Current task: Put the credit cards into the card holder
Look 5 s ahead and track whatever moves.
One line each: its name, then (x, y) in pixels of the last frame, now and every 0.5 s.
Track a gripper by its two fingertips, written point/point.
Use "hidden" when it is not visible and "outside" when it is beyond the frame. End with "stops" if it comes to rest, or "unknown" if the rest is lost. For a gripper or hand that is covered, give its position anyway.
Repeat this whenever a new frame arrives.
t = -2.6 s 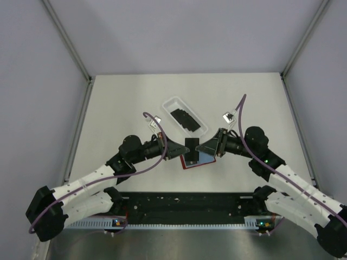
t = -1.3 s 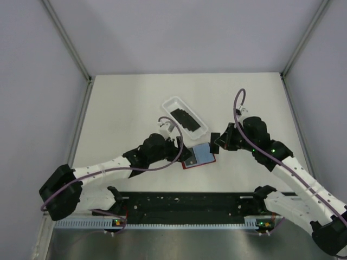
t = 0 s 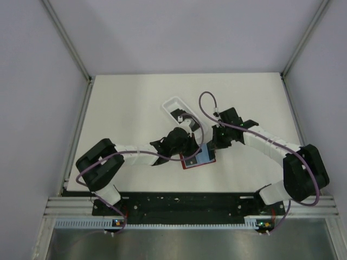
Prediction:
black credit card: (211, 152) (215, 153) (215, 153) (216, 153) (214, 150) (208, 147) (202, 154) (200, 157) stops
red card holder with blue sleeves: (197, 156) (197, 156) (197, 156) (196, 157) (192, 158) (189, 159) stops
robot's left gripper: (201, 150)/(201, 150) (204, 150)/(204, 150) (206, 152)/(206, 152) (202, 155)/(202, 155) (193, 158)/(193, 158) stops
robot's right gripper: (211, 148)/(211, 148) (216, 149)/(216, 149) (216, 150)/(216, 150) (216, 150)/(216, 150) (217, 149)/(217, 149) (207, 142)/(207, 142) (202, 153)/(202, 153) (199, 154)/(199, 154) (201, 155)/(201, 155) stops

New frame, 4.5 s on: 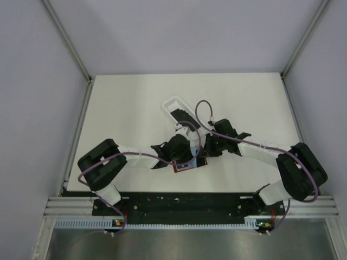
black credit card: (201, 158) (201, 158) (201, 158) (201, 158) (199, 155) (198, 151) (190, 155) (193, 154) (199, 160) (201, 159) (203, 160)
red card holder with blue sleeves: (189, 159) (189, 159) (189, 159) (189, 159) (189, 160) (189, 160) (190, 160) (192, 158) (197, 162) (201, 165) (201, 165)
robot's left gripper: (192, 158)/(192, 158) (191, 158)/(191, 158) (184, 161)/(184, 161) (169, 160)/(169, 160) (173, 153)/(173, 153) (174, 156)/(174, 156) (173, 160)/(173, 160) (173, 161)/(173, 161) (174, 164)/(174, 164) (177, 164)/(177, 164) (180, 164)/(180, 164)
robot's right gripper: (201, 156)/(201, 156) (201, 156)/(201, 156) (202, 156)/(202, 156) (202, 156)/(202, 156) (204, 154)/(204, 154) (198, 148)/(198, 148) (190, 153)/(190, 153) (193, 153)/(193, 153) (200, 159)/(200, 159) (201, 157)/(201, 157) (204, 158)/(204, 158)

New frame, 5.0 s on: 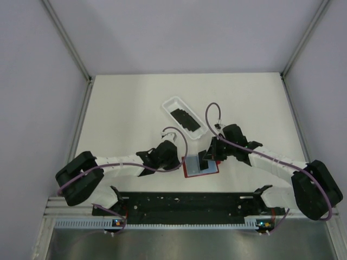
black credit card: (203, 160) (202, 163) (202, 163) (202, 163) (201, 163) (200, 163) stops
robot's right gripper: (203, 158)/(203, 158) (203, 161)/(203, 161) (203, 161)/(203, 161) (203, 161)/(203, 161) (201, 161)/(201, 161) (200, 161)/(200, 161) (199, 163)/(199, 163) (198, 163)/(198, 163) (196, 164)/(196, 164) (200, 158)/(206, 158) (207, 162)/(207, 162)

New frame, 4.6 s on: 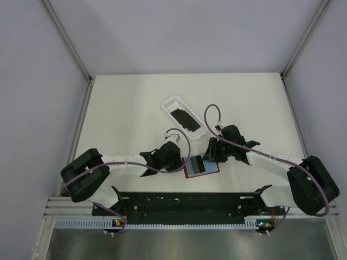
robot's left gripper: (183, 166)/(183, 166) (183, 167)/(183, 167) (183, 167)/(183, 167) (183, 167)/(183, 167) (184, 167)/(184, 167) (184, 167)/(184, 167) (184, 167)/(184, 167) (185, 168)/(185, 168) (173, 171)/(173, 171) (167, 169)/(167, 169) (167, 167)/(167, 167)
robot's right gripper: (203, 159)/(207, 160) (207, 163)/(207, 163) (201, 163)/(201, 163) (198, 164)/(198, 164) (204, 153)/(215, 151) (215, 159)/(224, 157) (219, 153)/(219, 153) (198, 153)/(198, 153) (186, 165)/(186, 165) (180, 175)/(183, 175) (177, 158)/(182, 156)

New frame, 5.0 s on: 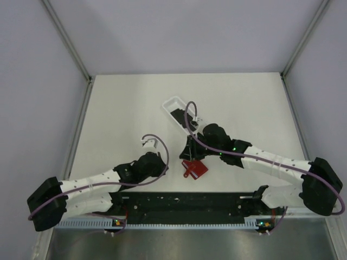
red card holder with blue sleeves: (195, 167) (193, 167) (193, 166) (193, 166) (193, 166) (195, 167) (195, 167) (196, 166) (196, 167) (206, 155) (211, 151)
robot's left gripper: (167, 167)/(167, 167) (169, 166)/(169, 166) (177, 160)/(177, 160) (182, 159)/(182, 159) (190, 157)/(190, 157) (195, 164)/(195, 164) (191, 167)/(191, 167) (191, 168)/(191, 168) (191, 168)/(191, 168) (183, 168)/(183, 168) (177, 162)/(177, 162)
robot's right gripper: (180, 157)/(184, 155) (191, 166)/(191, 166) (192, 169)/(192, 169) (198, 164)/(202, 163) (204, 166)/(210, 165) (208, 163)/(217, 163) (205, 163)/(215, 162) (200, 163)/(209, 162) (198, 167)/(200, 167) (207, 155)/(208, 155) (223, 154)/(224, 154)

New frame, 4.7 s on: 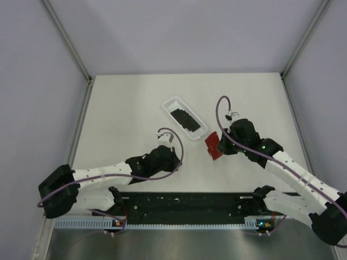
red card holder with blue sleeves: (214, 146) (209, 156) (204, 167) (200, 168) (200, 167) (200, 167) (200, 167) (201, 168) stops
robot's left gripper: (181, 162)/(181, 162) (175, 163)/(175, 163) (171, 168)/(171, 168) (174, 165)/(174, 165) (189, 158)/(190, 158) (195, 161)/(195, 161) (198, 165)/(198, 165) (198, 170)/(198, 170) stops
robot's right gripper: (218, 147)/(219, 147) (219, 157)/(219, 157) (199, 168)/(204, 166) (204, 155)/(214, 154) (224, 160)/(228, 161) (220, 165)/(221, 165) (214, 164)/(215, 164) (211, 164)/(212, 164) (206, 165)/(207, 165) (204, 166)/(205, 166) (202, 167)/(205, 167)

